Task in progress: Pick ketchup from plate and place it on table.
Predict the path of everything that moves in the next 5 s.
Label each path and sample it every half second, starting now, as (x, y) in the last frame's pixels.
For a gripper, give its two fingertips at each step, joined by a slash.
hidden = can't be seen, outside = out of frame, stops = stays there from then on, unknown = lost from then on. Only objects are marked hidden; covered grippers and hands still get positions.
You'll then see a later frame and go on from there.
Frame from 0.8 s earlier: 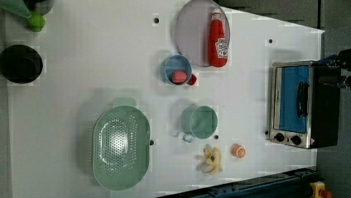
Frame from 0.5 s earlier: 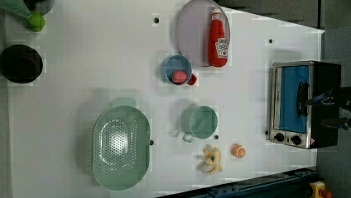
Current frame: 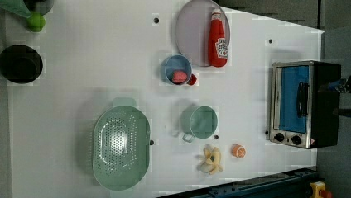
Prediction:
red ketchup bottle: (218, 41) (218, 41) (218, 41) (218, 41) (218, 41) (218, 41) (218, 41) (220, 37) (229, 38) (246, 55) (264, 72)
robot gripper: (320, 89)/(334, 112) (290, 76)/(306, 95) (261, 67)/(279, 81) (240, 63)/(258, 72) (225, 55)/(243, 61) (215, 44)/(232, 49) (204, 46)/(220, 49) (209, 42)/(223, 44) (217, 43)/(231, 46) (233, 59)/(247, 63) (250, 75)/(264, 79)

